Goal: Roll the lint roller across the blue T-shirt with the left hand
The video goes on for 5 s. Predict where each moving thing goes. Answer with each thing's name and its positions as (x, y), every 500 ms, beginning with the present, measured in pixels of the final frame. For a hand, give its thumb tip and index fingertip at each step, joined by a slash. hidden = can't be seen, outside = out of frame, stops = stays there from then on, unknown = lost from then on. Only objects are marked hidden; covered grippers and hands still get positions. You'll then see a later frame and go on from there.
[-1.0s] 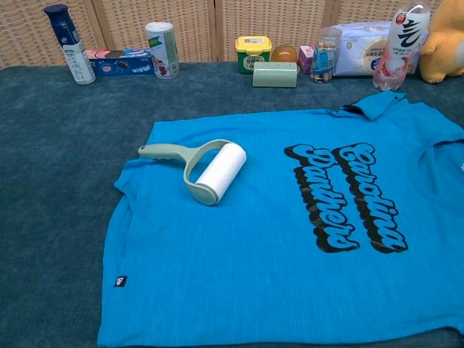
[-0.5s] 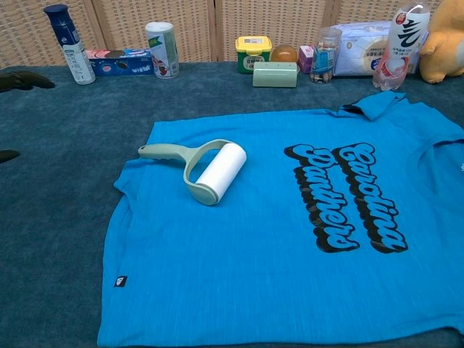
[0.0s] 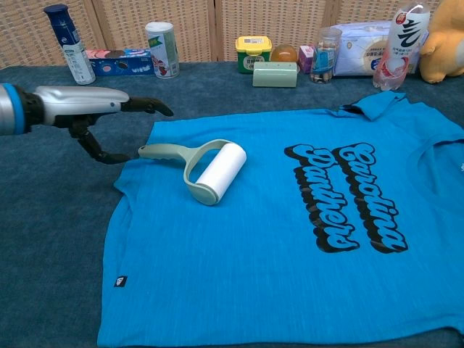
green-handled lint roller: (203, 167) (203, 167) (202, 168) (199, 165) (197, 161) (202, 153) (200, 149) (186, 126) (169, 133) (183, 141) (209, 141)
left five-fingered robot hand: (130, 157)/(173, 115) (160, 167)/(202, 130) (166, 167)/(199, 145) (178, 159)/(190, 145) (179, 158)/(184, 138) (184, 153)/(188, 137) (178, 145)/(183, 139) (163, 123)/(170, 117) (146, 130)/(153, 125) (160, 136)/(167, 130) (186, 137)/(192, 132)

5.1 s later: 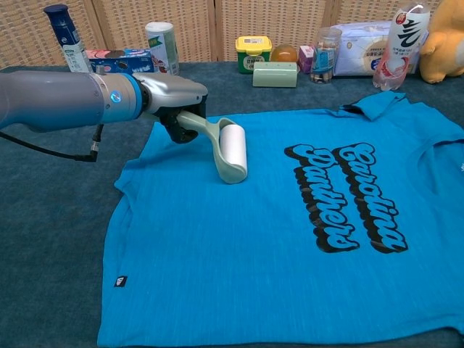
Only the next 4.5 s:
green-handled lint roller: (215, 141) (246, 142) (268, 143) (270, 143) (235, 142) (194, 138) (153, 136) (146, 136) (134, 144) (128, 151)
left five-fingered robot hand: (191, 138)/(197, 132) (220, 141)/(226, 135) (242, 144)/(248, 136) (243, 143)/(249, 136) (209, 142)/(214, 135) (169, 139)/(175, 132) (129, 134)/(135, 128) (121, 129)/(136, 109) (102, 127)/(138, 78) outside

